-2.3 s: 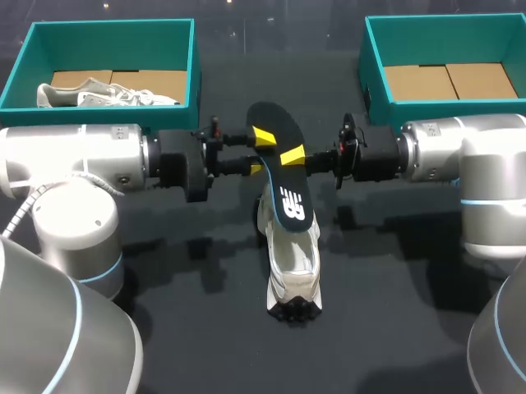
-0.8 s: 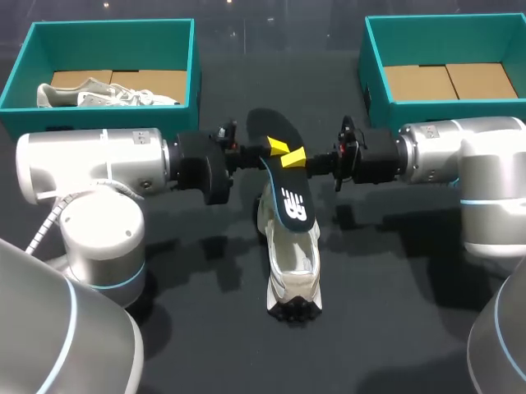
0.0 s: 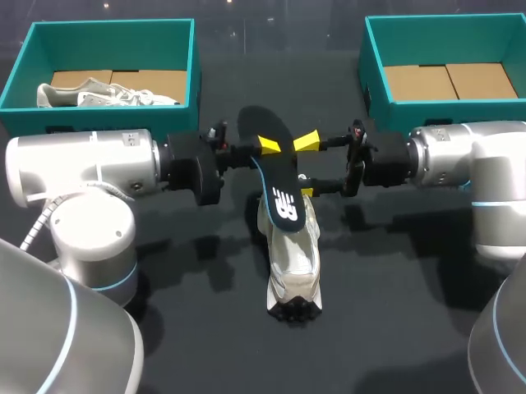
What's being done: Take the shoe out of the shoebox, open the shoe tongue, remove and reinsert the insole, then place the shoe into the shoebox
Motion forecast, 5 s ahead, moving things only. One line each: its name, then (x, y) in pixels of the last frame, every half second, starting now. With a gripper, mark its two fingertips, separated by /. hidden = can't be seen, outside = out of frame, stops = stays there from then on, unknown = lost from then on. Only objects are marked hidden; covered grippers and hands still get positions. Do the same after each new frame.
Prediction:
black insole with blue underside: (273, 167) (264, 172) (259, 186) (261, 204) (265, 221) (270, 239) (285, 273) (290, 290) (294, 293) (294, 294) (294, 288)
robot's left gripper: (278, 151)/(277, 153) (268, 155)/(268, 157) (264, 166)/(264, 168) (254, 173)/(254, 175) (271, 198)/(271, 201) (275, 214)/(275, 217) (303, 257)/(302, 260) (307, 269)/(305, 272) (309, 276)/(308, 279) (300, 277)/(299, 280) (304, 276)/(303, 279)
robot's right gripper: (293, 149)/(290, 184) (307, 150)/(304, 186) (306, 157)/(305, 189) (329, 167)/(328, 181) (344, 184)/(341, 185) (352, 198)/(352, 191) (360, 224)/(357, 204) (355, 248)/(353, 223) (347, 272)/(339, 236) (354, 290)/(344, 250) (353, 287)/(345, 246)

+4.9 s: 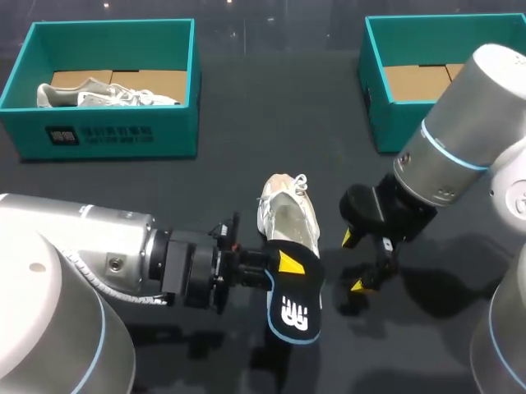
black insole with blue underside: (294, 290) (294, 281) (292, 261) (296, 249) (296, 250) (293, 251) (293, 250) (294, 253) (293, 253) stops
robot's left gripper: (302, 275)/(302, 278) (301, 271)/(301, 275) (299, 261)/(298, 264) (309, 254)/(309, 257) (308, 252)/(308, 255) (306, 254)/(305, 257) (305, 254)/(305, 257) (308, 257)/(308, 260) (309, 258)/(309, 261) (305, 256)/(305, 259) (296, 255)/(296, 258)
robot's right gripper: (356, 292)/(347, 252) (349, 290)/(340, 246) (350, 295)/(341, 251) (350, 295)/(342, 250) (345, 292)/(337, 248) (338, 289)/(329, 247) stops

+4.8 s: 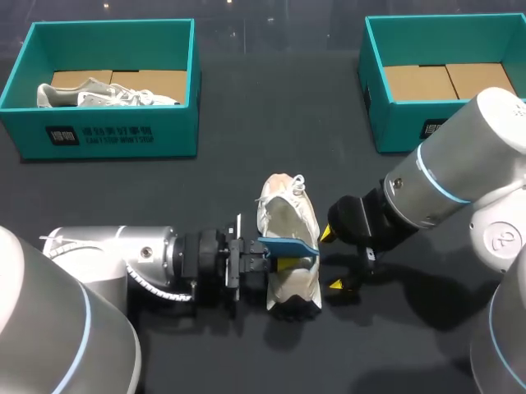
black insole with blue underside: (290, 252) (288, 249) (287, 245) (288, 246) (293, 245) (293, 243) (293, 242) (290, 240) stops
robot's left gripper: (299, 256)/(299, 259) (295, 254)/(295, 257) (292, 249)/(292, 252) (295, 242)/(295, 254) (303, 240)/(303, 253) (304, 240)/(304, 249) (299, 251)/(299, 254) (292, 252)/(292, 255) (295, 249)/(294, 253) (298, 246)/(297, 258) (297, 254)/(297, 257)

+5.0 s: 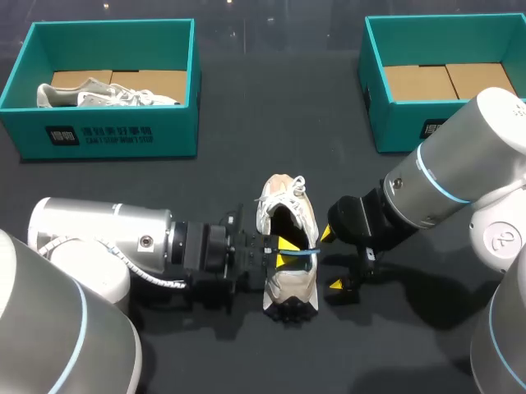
robot's left gripper: (297, 254)/(297, 257) (292, 251)/(292, 254) (295, 244)/(295, 258) (302, 253)/(301, 262) (294, 252)/(294, 255) (298, 243)/(298, 255) (305, 247)/(304, 263) (300, 257)/(300, 260) (303, 248)/(301, 260) (294, 245)/(291, 258) (280, 246)/(274, 259)
robot's right gripper: (334, 289)/(325, 247) (334, 289)/(325, 247) (334, 289)/(325, 247) (334, 289)/(325, 247) (334, 289)/(325, 247) (334, 289)/(325, 247) (334, 289)/(325, 247) (334, 289)/(325, 247) (334, 289)/(325, 247) (334, 289)/(325, 247) (347, 286)/(339, 244)

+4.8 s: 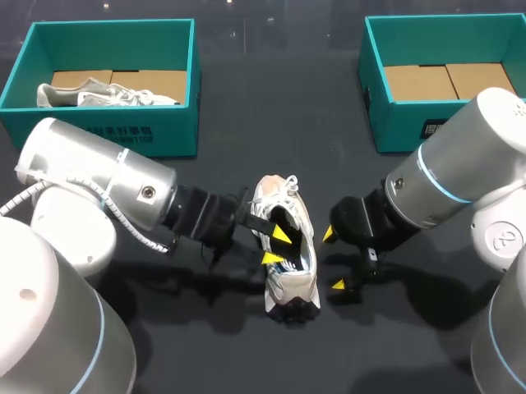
robot's left gripper: (288, 247)/(283, 260) (267, 240)/(260, 253) (246, 222)/(237, 232) (220, 226)/(219, 226) (229, 217)/(228, 217) (253, 222)/(253, 222) (270, 233)/(270, 233) (286, 249)/(286, 249) (276, 262)/(276, 262) (277, 270)/(277, 270) (279, 264)/(279, 264)
robot's right gripper: (336, 289)/(328, 247) (370, 286)/(362, 244) (377, 282)/(370, 240) (408, 275)/(400, 234) (411, 276)/(403, 234) (433, 268)/(425, 228) (441, 273)/(434, 231) stops

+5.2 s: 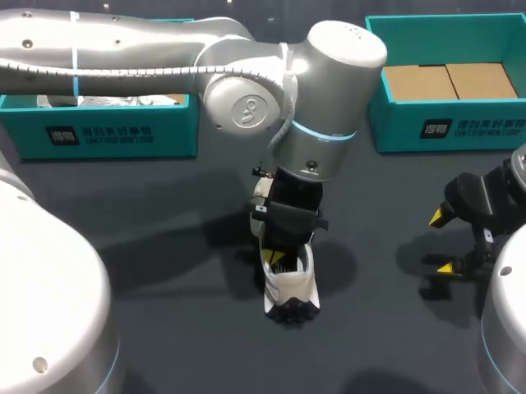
robot's left gripper: (269, 260)/(269, 260) (274, 277)/(274, 277) (281, 274)/(281, 274) (281, 283)/(281, 283) (286, 269)/(286, 269) (284, 257)/(284, 257) (299, 258)/(282, 258) (313, 254)/(267, 256) (312, 251)/(265, 252) (309, 239)/(268, 240) (308, 237)/(272, 239)

